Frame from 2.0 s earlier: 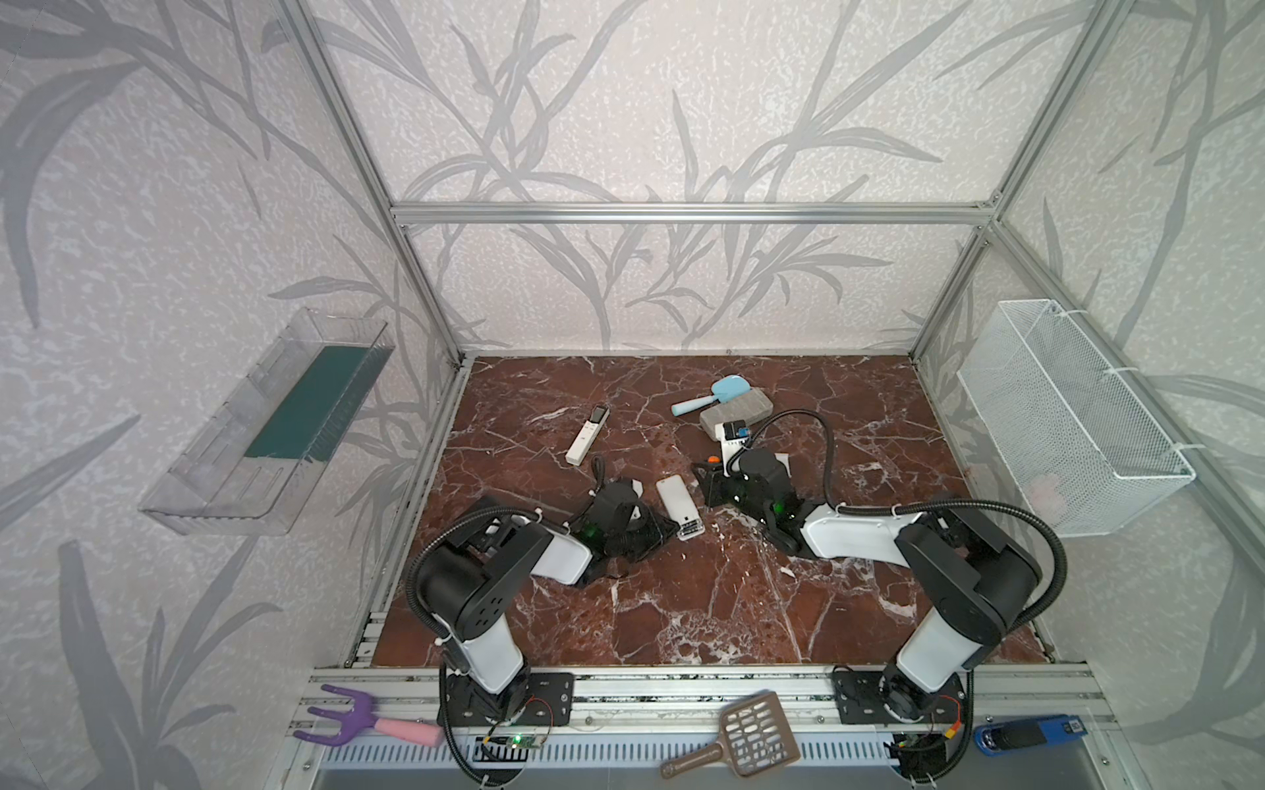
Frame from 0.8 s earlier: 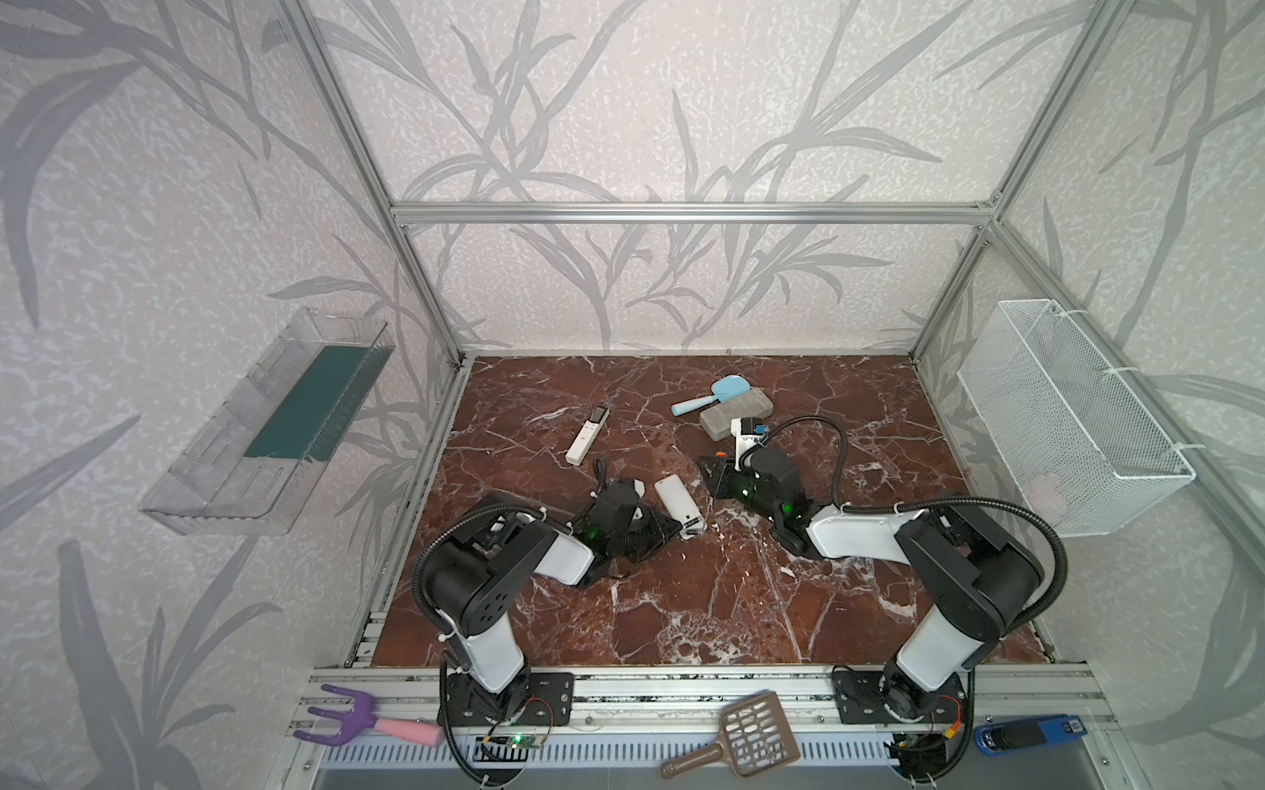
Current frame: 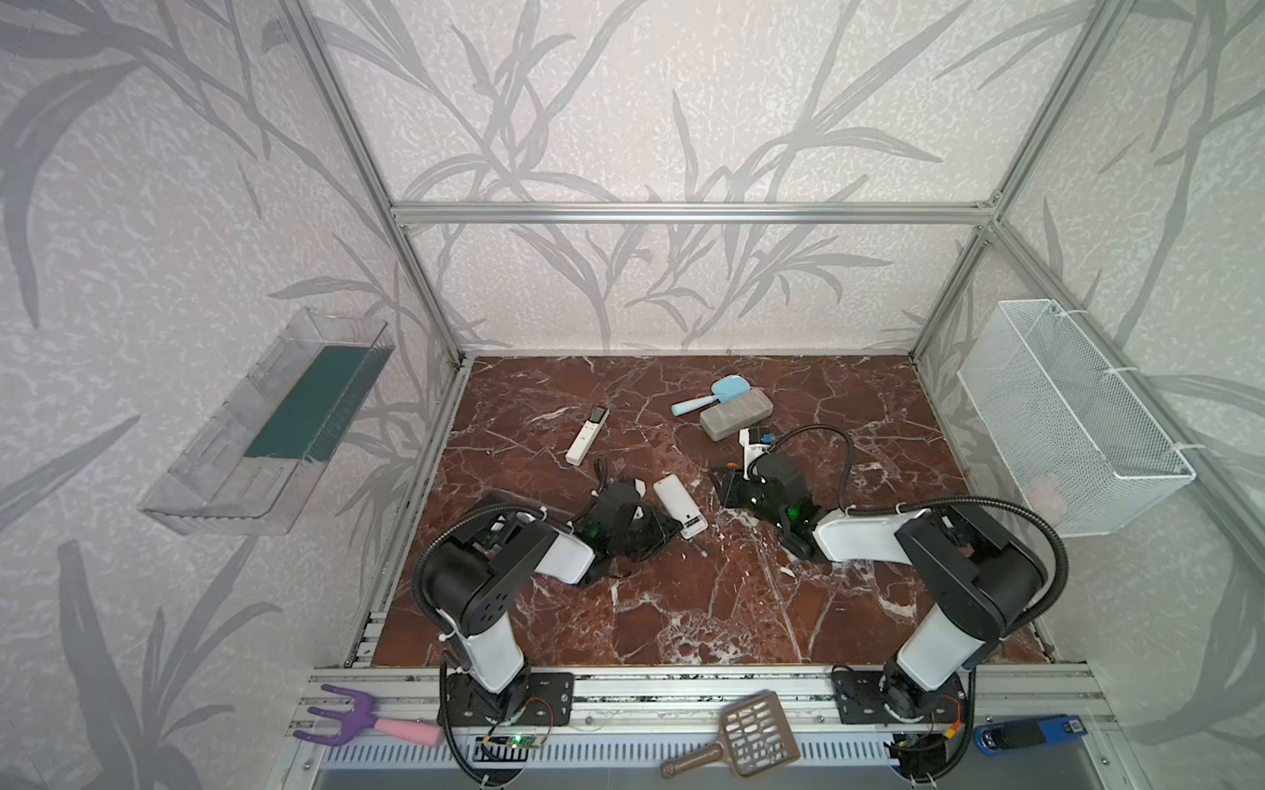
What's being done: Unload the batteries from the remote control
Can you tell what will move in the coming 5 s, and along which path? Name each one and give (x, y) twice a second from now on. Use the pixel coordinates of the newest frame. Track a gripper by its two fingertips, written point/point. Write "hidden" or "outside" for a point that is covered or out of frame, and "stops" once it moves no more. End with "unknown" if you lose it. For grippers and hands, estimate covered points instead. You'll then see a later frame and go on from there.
orange and black screwdriver: (721, 494) (733, 482) (717, 483) (698, 481) (686, 482) (688, 488) (689, 491) (688, 496) (688, 498) (690, 498) (684, 480)
robot's right gripper: (710, 469)/(718, 470) (719, 462)/(728, 461) (701, 464)/(710, 461) (673, 463)/(682, 458) (663, 463)/(671, 457) (667, 467)/(675, 460) (666, 470)/(674, 464) (664, 479)/(670, 470) stops

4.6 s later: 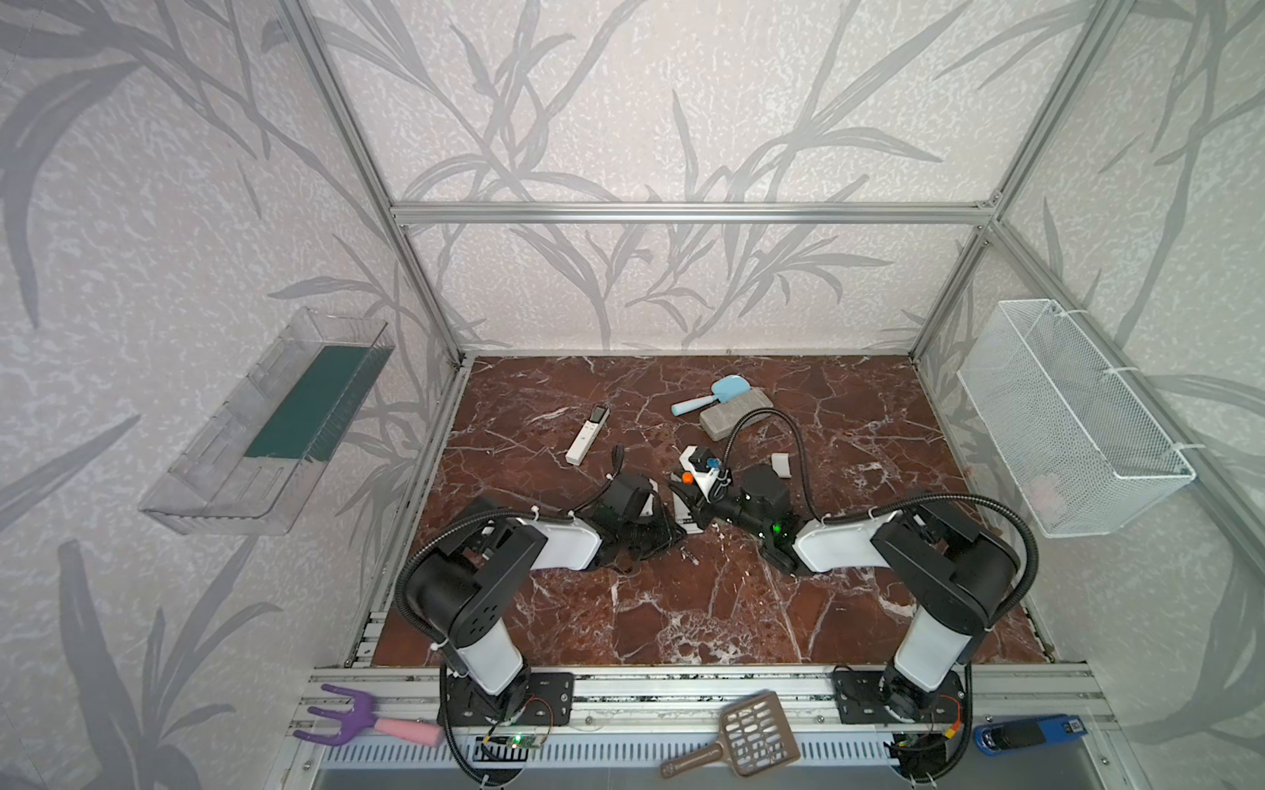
short white remote control: (686, 502) (691, 498) (697, 494) (700, 496) (708, 505) (713, 513) stops
orange and black screwdriver: (690, 498) (684, 477) (677, 456) (680, 464) (690, 476) (698, 481) (702, 482) (722, 495) stops
small dark battery: (690, 519) (690, 515) (690, 510) (689, 510) (691, 514) (703, 523) (718, 533) stops
robot's left gripper: (679, 536)/(684, 533) (677, 522)/(682, 519) (671, 516)/(675, 513) (669, 507)/(673, 504) (669, 508)/(674, 505) (668, 517)/(673, 514) (675, 521)/(680, 518) (680, 521)/(685, 518) (673, 519)/(678, 517) stops
robot's right gripper: (665, 482)/(671, 474) (665, 486)/(671, 478) (646, 431)/(653, 423) (656, 443)/(663, 436) (674, 457)/(682, 450) (672, 469)/(679, 462) (677, 462)/(685, 455) (717, 487)/(725, 480) (699, 503)/(707, 497) (686, 495)/(694, 488) (710, 479)/(719, 473)

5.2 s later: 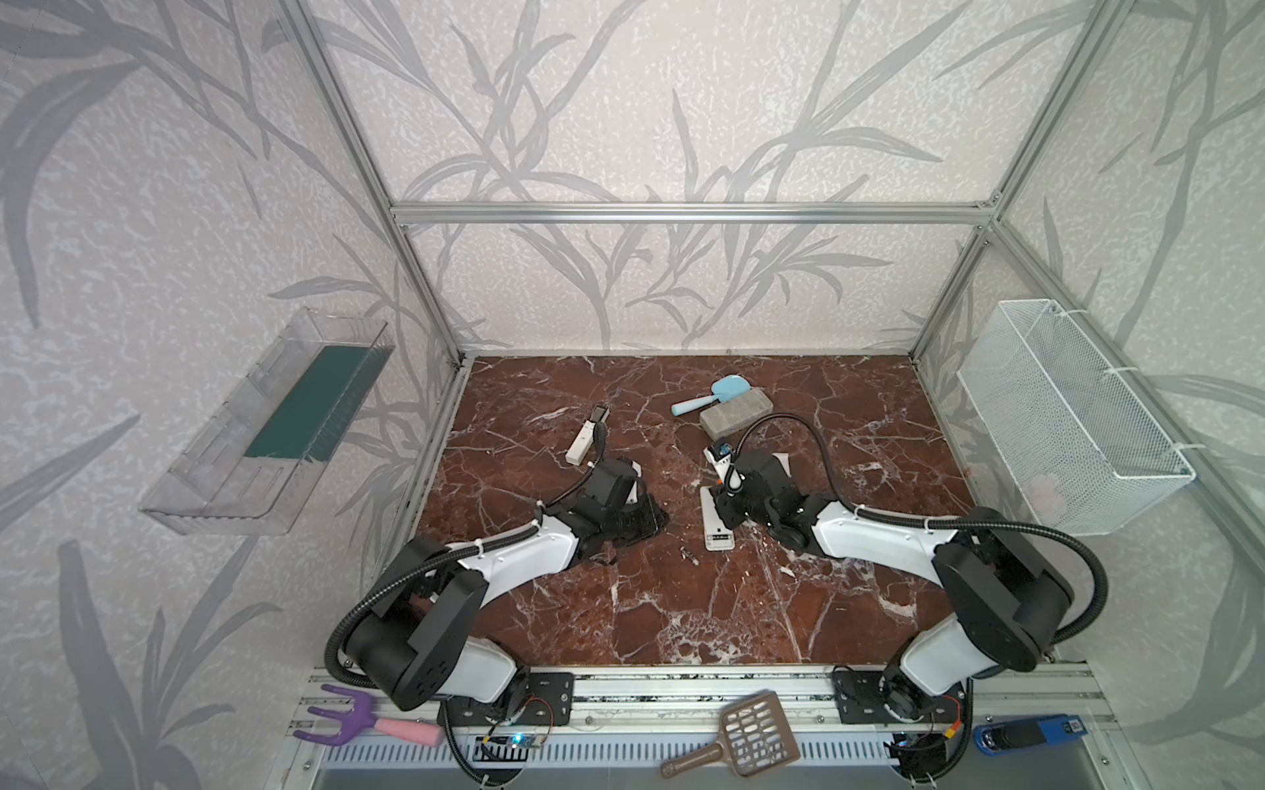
orange and black screwdriver: (723, 504) (706, 508) (692, 500) (690, 491) stops
small dark battery: (718, 533) (710, 533) (702, 529) (697, 519) stops
robot's right gripper: (710, 491)/(719, 485) (685, 494)/(693, 488) (671, 488)/(679, 482) (664, 480)/(672, 473) (668, 460)/(676, 454) (665, 462)/(673, 456) stops

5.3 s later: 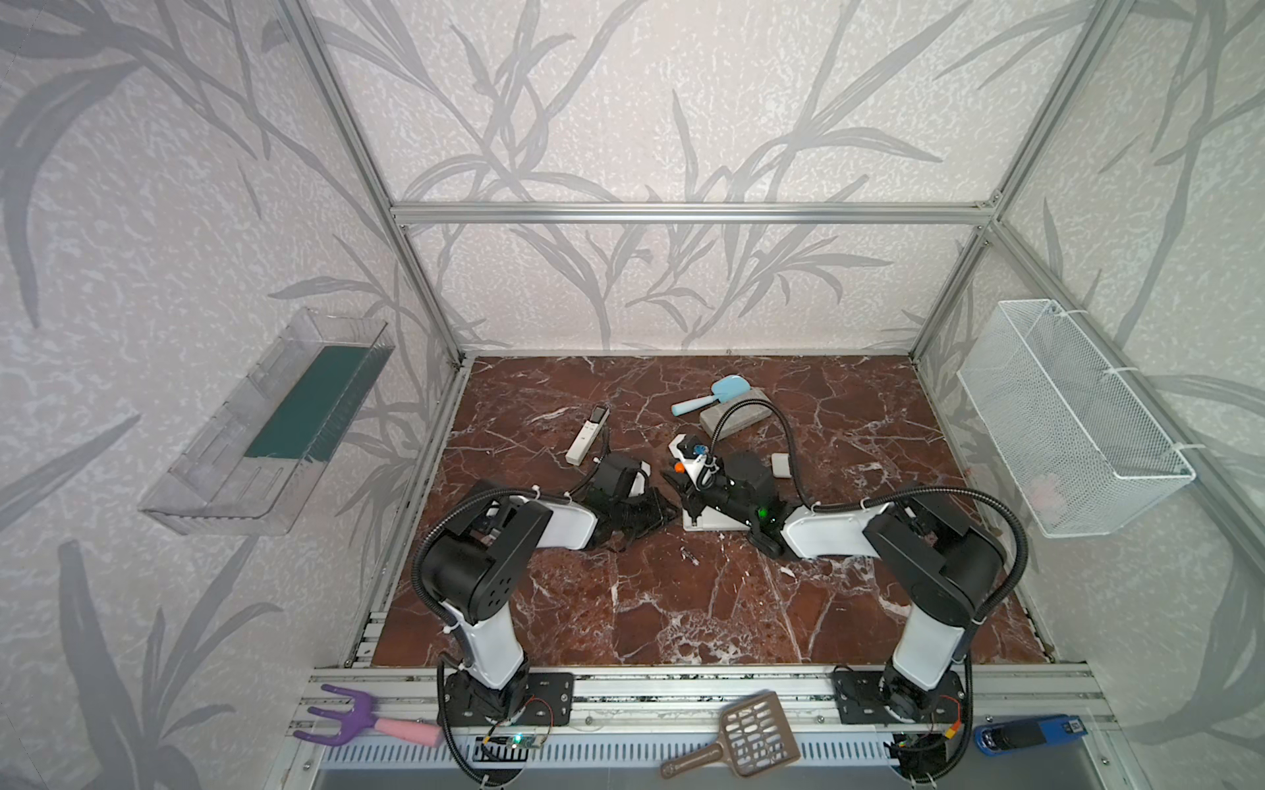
orange and black screwdriver: (688, 490) (694, 494) (697, 497) (699, 499) (701, 501) (706, 499) (710, 498) (722, 489) (766, 493) (808, 524) (806, 533)
small dark battery: (696, 515) (696, 515) (698, 515) (700, 515) (702, 515) (696, 527) (688, 547) stops
robot's left gripper: (675, 518)/(681, 514) (682, 516)/(686, 513) (684, 516)/(688, 514) (688, 516)/(689, 515) (690, 516)/(692, 515) (691, 516)/(692, 515) (691, 516)/(692, 515) (686, 519)/(690, 517) (654, 502)/(663, 500) (587, 483)/(612, 479) (565, 459)/(598, 452)
robot's right gripper: (661, 471)/(668, 463) (670, 476)/(677, 468) (675, 476)/(682, 468) (670, 484)/(677, 475) (677, 484)/(684, 476) (686, 478)/(694, 471) (689, 475)/(697, 469) (693, 460)/(702, 454) (760, 457)/(770, 454) (799, 525)/(809, 526) (792, 523)/(808, 525)

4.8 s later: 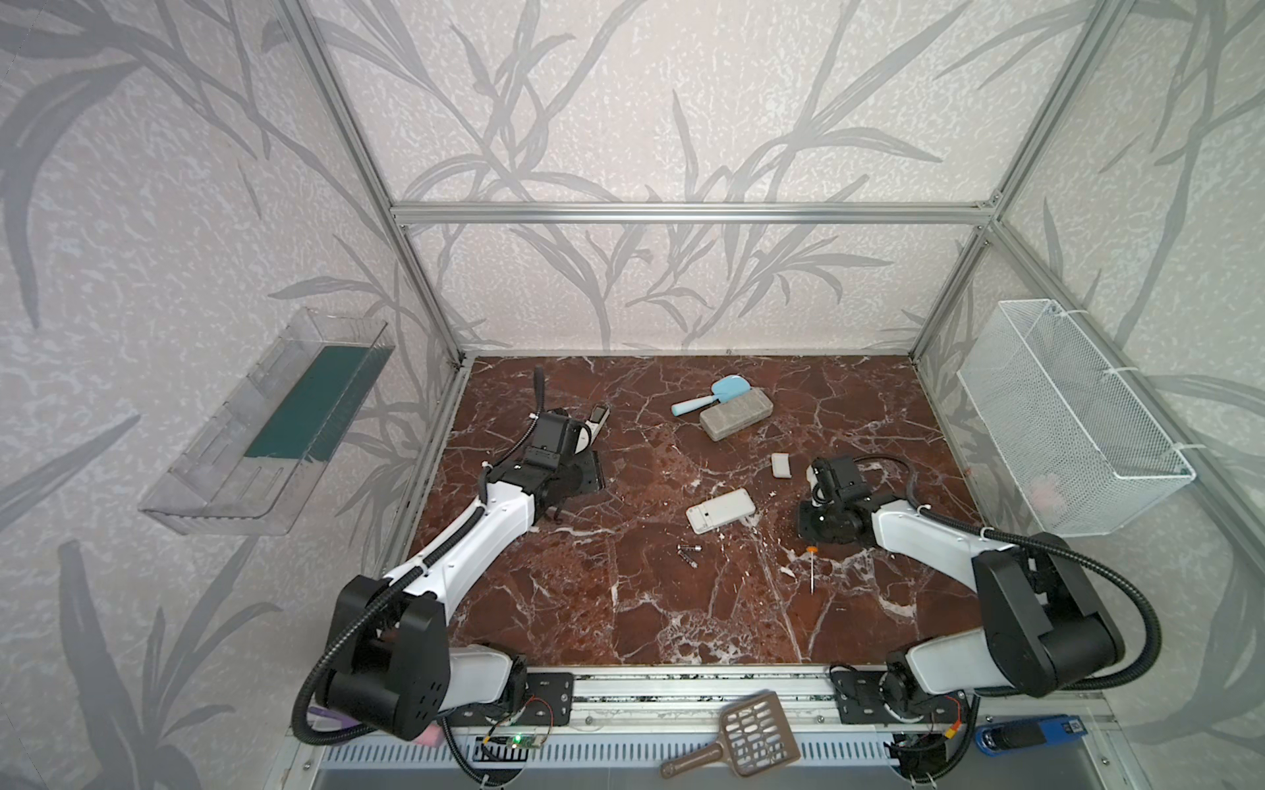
long white remote control: (587, 436) (587, 436) (587, 436) (587, 436) (589, 436) (600, 440) (640, 420) (662, 386) (674, 380) stops
robot's left gripper: (568, 476)/(599, 469) (558, 435)/(593, 431) (556, 428)/(591, 428) (573, 442)/(602, 441) (583, 442)/(597, 441) (592, 449)/(603, 447) (645, 429)/(655, 428) (663, 397)/(671, 399) (675, 392)/(679, 395) stops
robot's right gripper: (796, 526)/(806, 527) (791, 523)/(809, 524) (793, 508)/(813, 508) (799, 485)/(820, 486) (804, 476)/(825, 477) (790, 480)/(808, 481) (756, 475)/(772, 474) (723, 440)/(733, 437) (690, 426)/(693, 419) (677, 426)/(678, 420) (670, 422)/(669, 419)

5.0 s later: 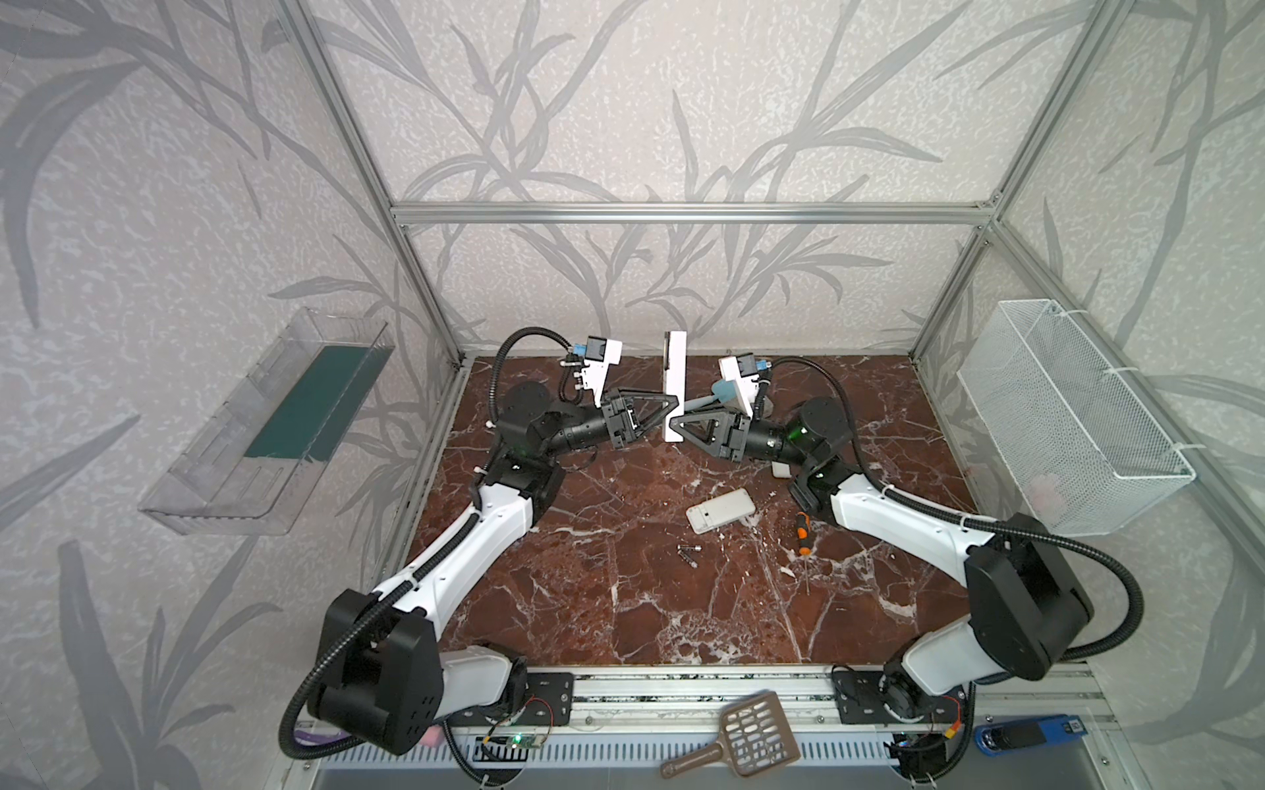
long white remote control: (674, 387) (668, 397) (673, 412) (676, 423) (673, 452) (673, 470) stops
robot's left gripper: (674, 398)/(677, 401) (670, 400)/(678, 409) (671, 399)/(677, 407) (673, 403)/(676, 407) (666, 441)/(672, 447) (674, 457)/(679, 465) (677, 455)/(681, 464) (679, 457)/(683, 465) (675, 459)/(680, 464) (673, 461)/(677, 465) (669, 453)/(673, 456)
robot's right gripper: (670, 422)/(669, 419) (666, 433)/(666, 429) (676, 453)/(678, 447) (679, 461)/(682, 453) (712, 425)/(724, 418) (685, 420)/(693, 419) (675, 424)/(681, 423) (672, 420)/(674, 421) (668, 422)/(669, 423) (663, 425)/(664, 425) (660, 440)/(660, 440)

